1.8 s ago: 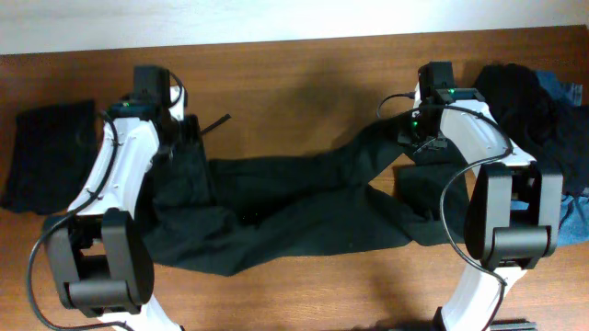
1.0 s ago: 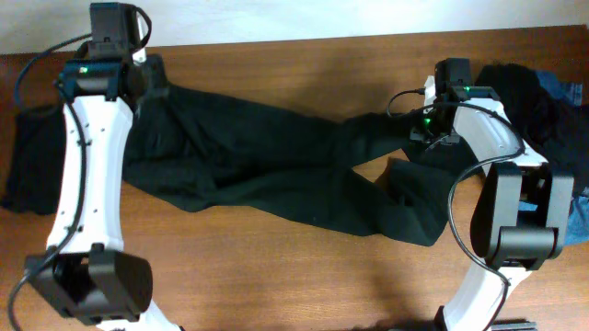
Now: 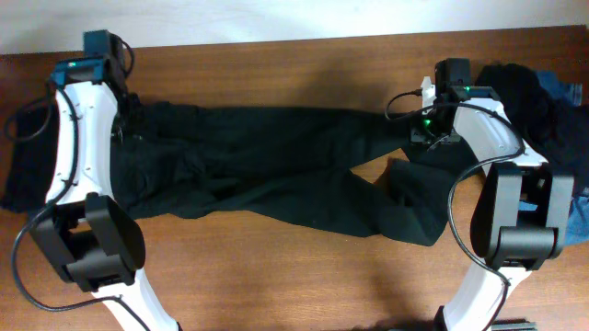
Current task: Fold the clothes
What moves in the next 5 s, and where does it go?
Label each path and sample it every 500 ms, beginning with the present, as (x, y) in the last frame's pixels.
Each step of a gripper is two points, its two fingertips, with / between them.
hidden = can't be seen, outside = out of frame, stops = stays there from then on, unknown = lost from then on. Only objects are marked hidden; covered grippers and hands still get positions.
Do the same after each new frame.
crumpled black garment: (537, 129) (537, 129) (537, 129) (537, 129) (537, 129) (537, 129) (537, 129) (537, 129) (537, 129) (539, 130) (551, 138)
blue jeans: (556, 175) (556, 175) (556, 175) (556, 175) (556, 175) (556, 175) (556, 175) (556, 175) (556, 175) (558, 177) (564, 196)
robot's left gripper: (117, 128)/(120, 128) (140, 87)/(159, 84) (177, 107)/(187, 106) (168, 110)/(178, 109) (163, 108)/(173, 107) (163, 108)/(173, 107) (163, 108)/(173, 107) (163, 110)/(174, 109) (164, 116)/(174, 115) stops
robot's right gripper: (411, 135)/(426, 135) (424, 135)/(439, 138) (434, 133)/(449, 137) (434, 138)/(436, 139) (418, 120)/(418, 120) (388, 110)/(388, 110) (414, 97)/(415, 97) (451, 111)/(452, 111) (454, 118)/(454, 118) (490, 122)/(490, 122) (524, 135)/(524, 135)

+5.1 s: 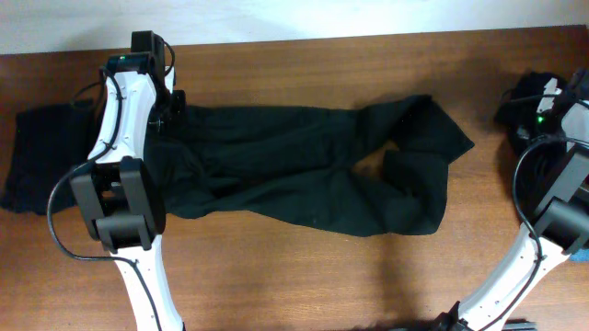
robot's left gripper: (164, 120)/(174, 119) (163, 116)/(174, 116) (163, 116)/(174, 115) (163, 115)/(174, 114) (162, 115)/(173, 114) (161, 115)/(172, 114) (161, 116)/(172, 115) (161, 118)/(172, 117) (161, 119)/(172, 118) (161, 118)/(172, 118) (149, 116)/(160, 115)
robot's right gripper: (525, 134)/(525, 134) (469, 107)/(469, 107) (446, 121)/(446, 121) (438, 141)/(438, 141) (445, 125)/(446, 125) (465, 116)/(465, 116) (471, 128)/(471, 128) (475, 137)/(494, 147) (470, 145)/(485, 154) (470, 124)/(471, 125) (480, 116)/(480, 116)

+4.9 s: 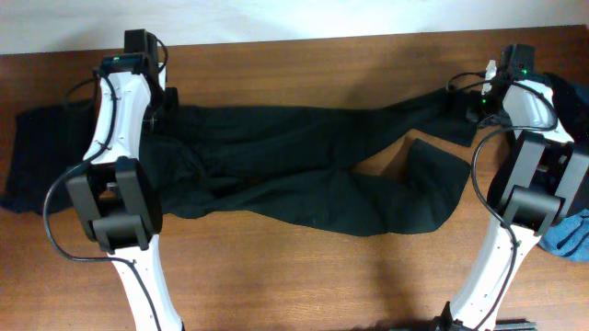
robot's left gripper: (153, 116)/(165, 115) (133, 99)/(146, 97) (95, 111)/(123, 103) (99, 115)/(124, 104) (112, 112)/(131, 103) (126, 107)/(126, 107) (102, 94)/(102, 94) (97, 95)/(123, 84) (120, 112)/(144, 101) (130, 106)/(131, 105) (107, 100)/(109, 100)
robot's right gripper: (478, 117)/(479, 117) (481, 116)/(482, 116) (485, 110)/(485, 110) (485, 111)/(485, 111) (485, 110)/(485, 110) (484, 111)/(484, 111) (489, 106)/(489, 106) (490, 115)/(490, 115) (484, 113)/(484, 113) (483, 112)/(483, 112) (489, 114)/(489, 114)

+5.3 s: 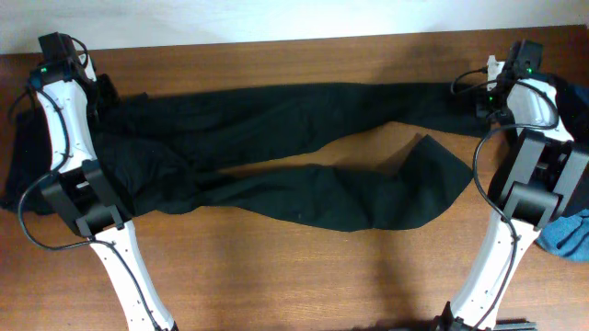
robot's left gripper: (105, 101)/(107, 100) (100, 104)/(102, 103) (79, 108)/(100, 98) (82, 82)/(110, 71) (111, 101)/(147, 90) (111, 69)/(159, 55) (99, 151)/(152, 137) (66, 183)/(113, 162) (60, 158)/(108, 146) (89, 165)/(118, 160) (105, 165)/(105, 165)
robot's right gripper: (491, 109)/(491, 109) (493, 102)/(493, 102) (476, 91)/(518, 85) (437, 80)/(479, 78) (437, 105)/(477, 113) (457, 91)/(504, 104) (455, 137)/(504, 151) (440, 161)/(485, 176) (438, 164)/(481, 179) (440, 168)/(484, 182) (443, 174)/(486, 189)

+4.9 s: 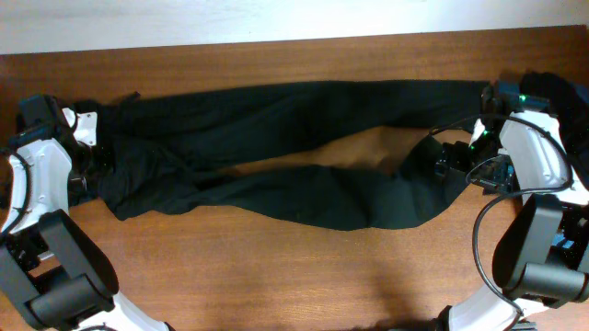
dark green trousers: (278, 151) (278, 151) (278, 151) (278, 151) (278, 151) (278, 151) (279, 148) (285, 143) stops
robot's left gripper: (105, 165)/(105, 165) (106, 166)/(106, 166) (105, 166)/(107, 166) (105, 166)/(107, 166) (105, 166)/(107, 166) (105, 166)/(106, 165) (104, 166)/(104, 166) (95, 174)/(95, 174) (79, 175)/(92, 171) (73, 154)/(98, 149) (105, 158)/(108, 157)
robot's right gripper: (440, 176)/(483, 191) (431, 171)/(470, 190) (439, 143)/(481, 152) (443, 145)/(476, 138) (430, 158)/(454, 150) (433, 161)/(445, 157) (457, 136)/(457, 136) (505, 142)/(505, 142) (511, 143)/(512, 143) stops

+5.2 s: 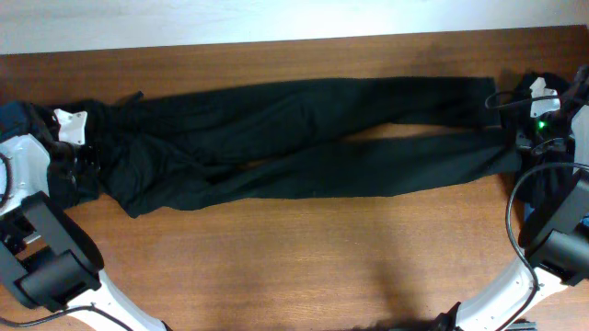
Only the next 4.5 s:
dark green trousers: (286, 142) (284, 143) (283, 143) (272, 153) stops
robot's left gripper: (108, 161)/(108, 161) (87, 175)/(87, 175) (81, 182)/(81, 182) (47, 215)/(47, 215) (50, 211)/(52, 210) (58, 212)/(81, 197) (72, 199)/(97, 186) (70, 161)/(108, 153) (101, 204)/(138, 191) (84, 199)/(129, 181)
robot's right gripper: (511, 141)/(511, 141) (511, 141)/(511, 141) (510, 140)/(511, 140) (506, 143)/(507, 143) (495, 140)/(520, 146) (496, 122)/(533, 131) (428, 122)/(464, 123) (403, 136)/(439, 137) (397, 143)/(439, 145) (382, 150)/(426, 150)

